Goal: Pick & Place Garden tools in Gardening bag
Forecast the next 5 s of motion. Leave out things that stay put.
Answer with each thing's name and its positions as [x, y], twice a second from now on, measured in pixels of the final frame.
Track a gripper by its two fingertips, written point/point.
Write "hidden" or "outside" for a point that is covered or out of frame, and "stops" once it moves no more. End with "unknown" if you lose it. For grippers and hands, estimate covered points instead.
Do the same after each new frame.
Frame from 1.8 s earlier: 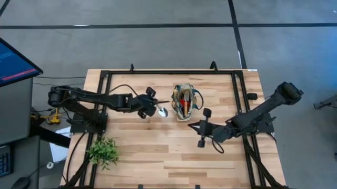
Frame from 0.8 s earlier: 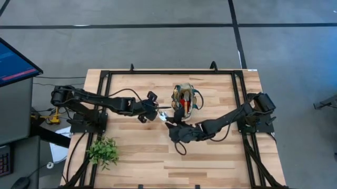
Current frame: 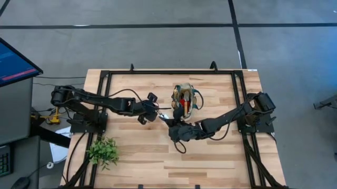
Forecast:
wooden-handled garden trowel: [158, 111] [172, 112] [185, 113] [193, 111] [200, 107] [201, 108] [201, 110] stops
robot's left gripper: [157, 107]/[157, 108] [157, 100]/[156, 104] [160, 95]/[160, 97] [164, 94]/[164, 95] [176, 96]/[175, 100] [182, 98]/[181, 106] [189, 103]/[188, 108] [188, 104]/[187, 109] [189, 105]/[187, 111] [196, 107]/[195, 113] [196, 106]/[195, 111]
robot's right gripper: [165, 120]/[165, 120] [171, 119]/[171, 119] [189, 117]/[189, 117] [203, 115]/[203, 115] [212, 111]/[212, 111] [214, 111]/[214, 111] [215, 113]/[215, 113] stops

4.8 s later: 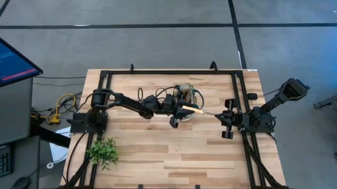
wooden-handled garden trowel: [202, 112] [202, 112] [202, 112] [202, 112] [201, 111] [201, 108] [195, 99] [186, 89] [188, 91] stops
robot's left gripper: [196, 106]/[195, 111] [196, 107]/[195, 110] [195, 107]/[195, 110] [195, 108]/[195, 110] [195, 108]/[194, 110] [195, 104]/[194, 107] [192, 97]/[192, 100] [181, 85]/[182, 87] [181, 86]/[182, 88] [183, 89]/[183, 91] [188, 93]/[188, 95]
robot's right gripper: [216, 115]/[216, 115] [216, 115]/[216, 115] [216, 115]/[216, 115] [215, 116]/[215, 116] [215, 116]/[215, 116] [214, 116]/[215, 109] [218, 112]/[222, 105] [222, 118]/[223, 113] [224, 118]/[224, 117] [221, 120]/[221, 120] [216, 118]/[216, 118]

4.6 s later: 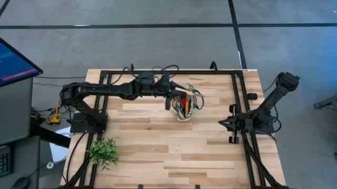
wooden-handled garden trowel: [190, 93] [188, 92] [187, 91] [186, 90] [185, 90] [182, 90] [179, 89] [175, 88] [164, 87] [163, 93] [168, 92]
canvas gardening bag with green trim: [185, 102] [185, 102] [185, 102] [185, 102] [185, 102] [183, 101] [180, 101] [178, 100] [169, 91] stops
robot's left gripper: [186, 90]/[186, 92] [188, 92]/[188, 94] [182, 89]/[182, 91] [182, 86]/[182, 88] [182, 92]/[182, 95] [177, 90]/[177, 92] [175, 88]/[175, 91] [164, 81]/[164, 84] [162, 84]/[162, 86] [161, 92]/[161, 94] [167, 89]/[168, 90]
robot's right gripper: [220, 122]/[220, 122] [215, 116]/[215, 116] [213, 106]/[213, 106] [212, 105]/[212, 105] [208, 107]/[208, 107] [201, 111]/[201, 111] [191, 113]/[191, 113] [179, 113]/[179, 113] [166, 107]/[166, 107] [181, 112]/[181, 112] [195, 106]/[195, 106]

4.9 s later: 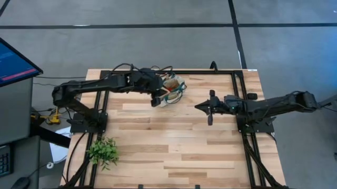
robot's left gripper: [166, 89]/[167, 91] [169, 89]/[169, 91] [168, 91]/[169, 92] [169, 91]/[170, 93] [173, 88]/[174, 92] [167, 78]/[168, 85] [147, 94]/[147, 94] [142, 97]/[142, 97] [131, 97]/[131, 97] [129, 98]/[129, 98] [128, 98]/[128, 98]
robot's right gripper: [194, 106]/[194, 106] [195, 105]/[195, 105] [195, 105]/[195, 105] [195, 105]/[195, 105] [195, 105]/[195, 105] [194, 107]/[194, 107] [194, 108]/[194, 108] [205, 102]/[205, 102] [217, 100]/[217, 100] [223, 100]/[223, 100] [231, 92]/[231, 92]

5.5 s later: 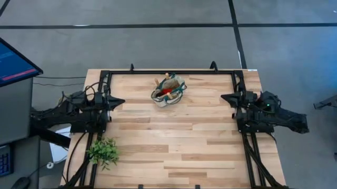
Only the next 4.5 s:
robot's left gripper: [126, 101]/[126, 101] [128, 105]/[128, 105] [129, 105]/[129, 105] [129, 105]/[129, 105] [133, 109]/[133, 109] [135, 111]/[135, 111] stops
robot's right gripper: [221, 95]/[221, 95] [218, 97]/[218, 97] [214, 100]/[214, 100] [211, 104]/[211, 104] stops

